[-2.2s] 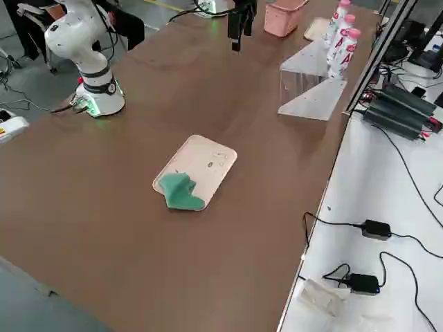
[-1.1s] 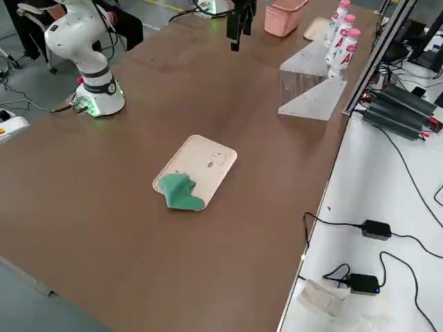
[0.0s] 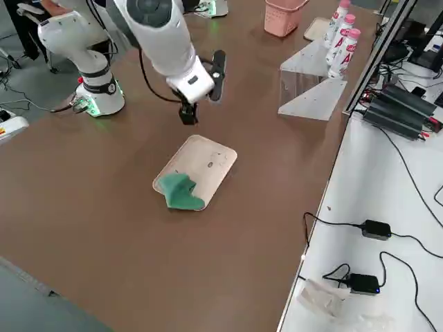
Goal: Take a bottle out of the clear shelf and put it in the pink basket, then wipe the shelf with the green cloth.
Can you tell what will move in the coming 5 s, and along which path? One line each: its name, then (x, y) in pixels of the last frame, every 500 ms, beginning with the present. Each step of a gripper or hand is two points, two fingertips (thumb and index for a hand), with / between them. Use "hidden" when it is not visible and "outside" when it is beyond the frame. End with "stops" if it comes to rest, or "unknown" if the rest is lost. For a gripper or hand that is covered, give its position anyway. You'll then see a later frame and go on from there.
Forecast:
green cloth: (181, 192) (181, 192) (181, 192) (181, 192) (181, 192) (181, 192) (181, 192) (181, 191) (181, 190) (182, 188) (194, 178)
white bottle with pink cap: (336, 24) (336, 24) (336, 24) (336, 24) (336, 24) (336, 24) (336, 24) (336, 23) (335, 19) (334, 16) (333, 5)
human hand on the right: outside (127, 10)/(132, 15) (128, 12)/(132, 16) (129, 14)/(133, 17) (129, 15)/(134, 18) (129, 15)/(133, 18) (129, 15)/(133, 17) (129, 15)/(134, 17) (130, 16)/(136, 16) stops
robot's left gripper: outside (341, 9)/(348, 8) (346, 10)/(351, 9) (349, 1)/outside (345, 3)/outside (345, 4)/outside (343, 9)/(352, 3) (344, 9)/(350, 6) (342, 7)/(346, 4) (343, 1)/outside outside
robot's right gripper: (195, 120)/(199, 92) (185, 175)/(188, 147) (182, 199)/(185, 172) (175, 213)/(181, 187) (176, 211)/(182, 187) (176, 213)/(182, 188) (177, 211)/(183, 187) (180, 207)/(185, 186) (180, 205)/(184, 188) (184, 195)/(184, 194) (199, 173)/(199, 172)

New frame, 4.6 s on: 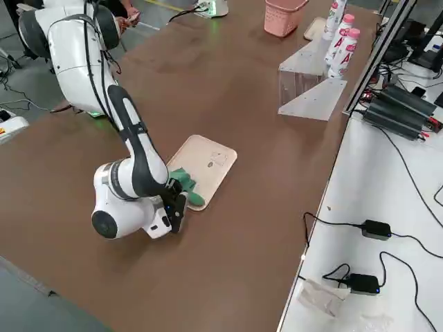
green cloth: (182, 188) (197, 176) (212, 149) (226, 134) (239, 118) (253, 102) (266, 80) (279, 59) (285, 50) (289, 44) (294, 46)
white bottle with pink cap: (334, 15) (332, 2) hidden hidden hidden hidden hidden hidden hidden hidden hidden
human hand on the left: (127, 20)/(130, 24) outside outside outside outside (124, 22)/(122, 32) stops
human hand on the right: (132, 18)/(139, 15) (132, 19)/(139, 16) (133, 17)/(138, 16) (131, 19)/(136, 19) (128, 20)/(134, 23) stops
robot's right gripper: (185, 192)/(185, 191) (202, 167)/(202, 166) (219, 134)/(219, 133) (239, 97)/(239, 96) (254, 89)/(254, 88) (264, 81)/(264, 80) (286, 50)/(286, 50) (289, 42)/(289, 42) (295, 29)/(295, 29) (300, 27)/(300, 26) (302, 38)/(302, 37)

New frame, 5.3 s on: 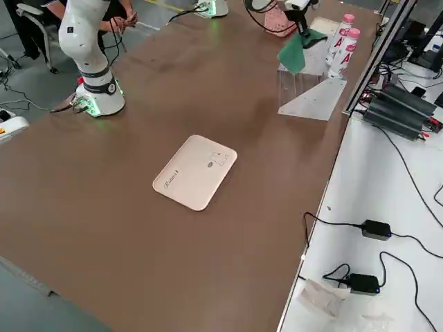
green cloth: (297, 49) (302, 51) (302, 55) (303, 56) (305, 55) (306, 58) (308, 61) (309, 63) (309, 62) (309, 60) (309, 58)
human hand on the right: (128, 20)/(134, 24) (127, 21)/(134, 25) (127, 21)/(133, 25) (127, 22)/(132, 26) (126, 22)/(132, 26) (126, 25)/(131, 30) (126, 28)/(130, 33) stops
robot's right gripper: (308, 36)/(308, 35) (316, 36)/(316, 35) (313, 40)/(313, 40) (317, 35)/(317, 35) (319, 38)/(319, 37) (322, 40)/(322, 40) (321, 46)/(321, 46) (322, 50)/(321, 50) (324, 43)/(324, 43) (324, 43)/(324, 43) (323, 40)/(323, 40)

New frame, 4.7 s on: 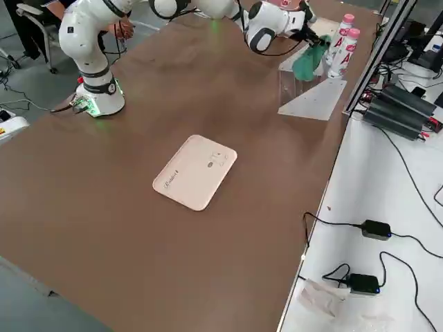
robot's right gripper: (323, 43)/(323, 42) (323, 38)/(323, 38) (327, 42)/(327, 42) (327, 53)/(326, 52) (324, 49)/(324, 48) (322, 40)/(322, 39) (322, 39)/(322, 39) (327, 57)/(327, 56) (326, 59)/(326, 59) (321, 49)/(320, 48) (319, 39)/(319, 39)

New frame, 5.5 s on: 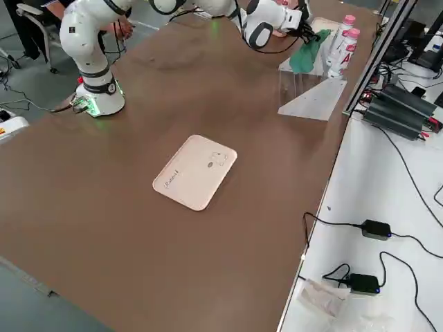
green cloth: (307, 54) (299, 56) (290, 59) (282, 61) (285, 68) (288, 74) stops
robot's right gripper: (319, 38)/(319, 38) (312, 38)/(312, 38) (296, 44)/(296, 43) (295, 45)/(295, 44) (299, 52)/(298, 52) (303, 64)/(303, 64) (306, 64)/(306, 63) (304, 68)/(304, 68) (303, 65)/(303, 65) (302, 60)/(301, 59) (300, 54)/(300, 54)

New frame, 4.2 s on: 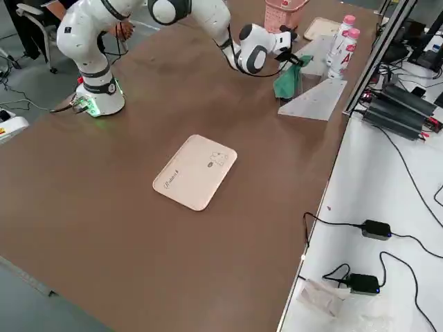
robot's right gripper: (302, 63)/(302, 63) (301, 56)/(301, 55) (302, 58)/(302, 57) (308, 70)/(308, 70) (308, 78)/(308, 78) (304, 67)/(303, 67) (299, 65)/(299, 65) (299, 58)/(298, 58) (298, 52)/(297, 52) (300, 54)/(300, 54) (307, 71)/(307, 70)

